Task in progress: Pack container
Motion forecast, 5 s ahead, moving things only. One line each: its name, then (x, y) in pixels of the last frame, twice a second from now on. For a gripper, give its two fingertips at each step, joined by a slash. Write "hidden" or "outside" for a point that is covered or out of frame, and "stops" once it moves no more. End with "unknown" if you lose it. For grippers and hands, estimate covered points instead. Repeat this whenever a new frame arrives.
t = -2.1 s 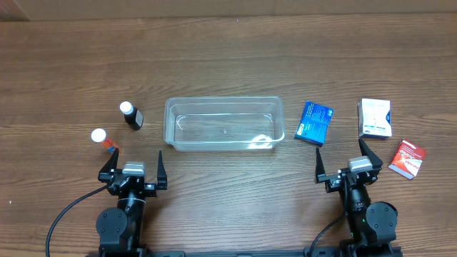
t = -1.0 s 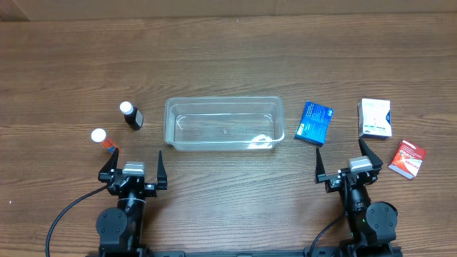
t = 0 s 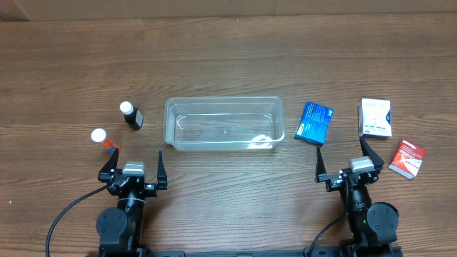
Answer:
dark bottle with white cap: (131, 116) (131, 116) (131, 116) (131, 116) (131, 116) (131, 116) (131, 116) (131, 116) (131, 116) (129, 103) (138, 93)
robot's left gripper: (119, 150)/(159, 153) (115, 149)/(156, 150) (100, 126)/(145, 125) (114, 121)/(156, 121) (102, 114)/(141, 108) (109, 112)/(144, 106) (113, 112)/(147, 107) (121, 112)/(141, 110) (124, 112)/(137, 111) (126, 113)/(135, 112) (131, 79)/(140, 78)
robot's right gripper: (318, 150)/(358, 141) (324, 148)/(363, 143) (336, 129)/(381, 125) (325, 114)/(366, 110) (334, 112)/(375, 113) stops

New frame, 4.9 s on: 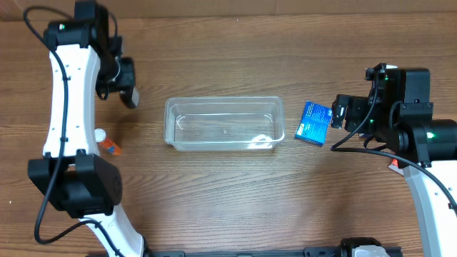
dark bottle with white cap: (126, 94) (183, 91) (186, 109) (184, 114) (180, 116) stops
robot's left gripper: (122, 88)/(132, 87) (178, 88)/(188, 89) (182, 111)/(191, 111) (181, 110)/(190, 110) (177, 116)/(186, 116) (171, 118)/(191, 119) (153, 85)/(190, 86) (101, 132)/(149, 123) (77, 151)/(114, 131) (93, 152)/(125, 133) (102, 146)/(112, 141)

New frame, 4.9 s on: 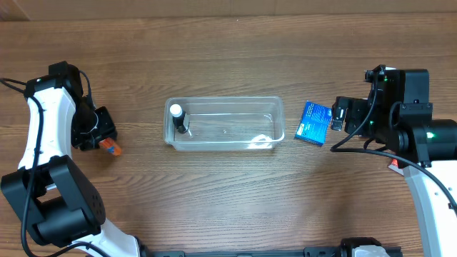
orange tube with white cap: (106, 142) (106, 144) (136, 96) (165, 118) (180, 131) stops
robot's left gripper: (101, 146)/(114, 139) (104, 146)/(110, 143) (134, 105)/(143, 103) (174, 122)/(182, 121) (174, 136)/(182, 135) (172, 136)/(184, 136) (169, 132)/(187, 131) (149, 110)/(188, 107) (95, 100)/(139, 87) (85, 108)/(127, 90) (86, 109)/(128, 91)
robot's right gripper: (334, 114)/(375, 116) (334, 114)/(375, 116) (334, 114)/(375, 116) (334, 114)/(375, 116) (334, 115)/(375, 117) (334, 115)/(375, 117) (334, 115)/(375, 117) (332, 116)/(373, 117) (349, 77)/(393, 85) (314, 98)/(348, 108) (304, 111)/(336, 121)

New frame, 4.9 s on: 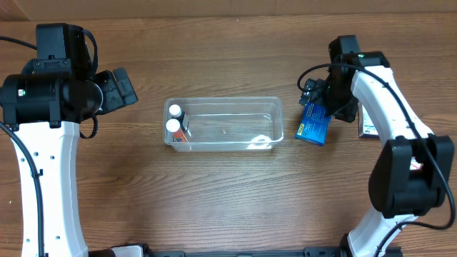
blue box: (314, 123) (314, 123) (315, 123) (315, 123) (313, 113) (311, 101) (308, 88) (267, 107) (263, 112) (262, 117) (261, 118)
robot's right gripper: (305, 108)/(337, 119) (303, 121)/(334, 131) (301, 124)/(332, 134) (303, 125)/(330, 133) (305, 126)/(328, 133) (308, 125)/(330, 131) (295, 94)/(321, 96) (255, 114)/(280, 112) (251, 119)/(274, 116) (250, 124)/(273, 121) (249, 126)/(273, 123)

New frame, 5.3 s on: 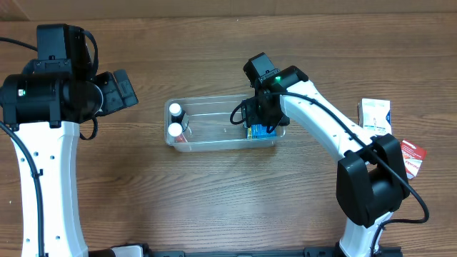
white box with navy trim: (375, 119) (375, 119) (375, 119) (375, 119) (375, 119) (375, 119) (376, 119) (375, 120) (373, 119) (371, 118) (347, 91)
robot's left gripper: (86, 111)/(128, 93) (86, 111)/(128, 93) (86, 111)/(128, 93) (86, 111)/(128, 93) (85, 106)/(127, 89) (85, 102)/(127, 84) stops
robot's right gripper: (249, 126)/(273, 123) (245, 129)/(278, 125) (248, 107)/(283, 103) (390, 51)/(430, 63) (380, 82)/(417, 87) (366, 111)/(399, 113) (358, 122)/(390, 123) (358, 123)/(388, 124) (360, 123)/(386, 124) (360, 122)/(383, 123) (333, 99)/(359, 95)

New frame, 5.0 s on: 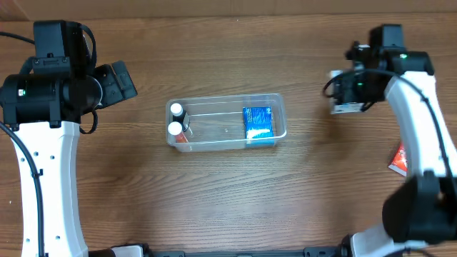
white box with navy trim: (347, 91) (277, 105) (234, 117) (233, 127) stops
robot's right gripper: (333, 99)/(359, 95) (249, 105)/(276, 100) (221, 126)/(247, 122) (220, 133)/(245, 130) (221, 137)/(254, 131) (326, 62)/(369, 77) (405, 120)/(433, 148) (399, 135)/(429, 158) (398, 141)/(428, 162) (392, 151)/(420, 173) (393, 149)/(422, 170)

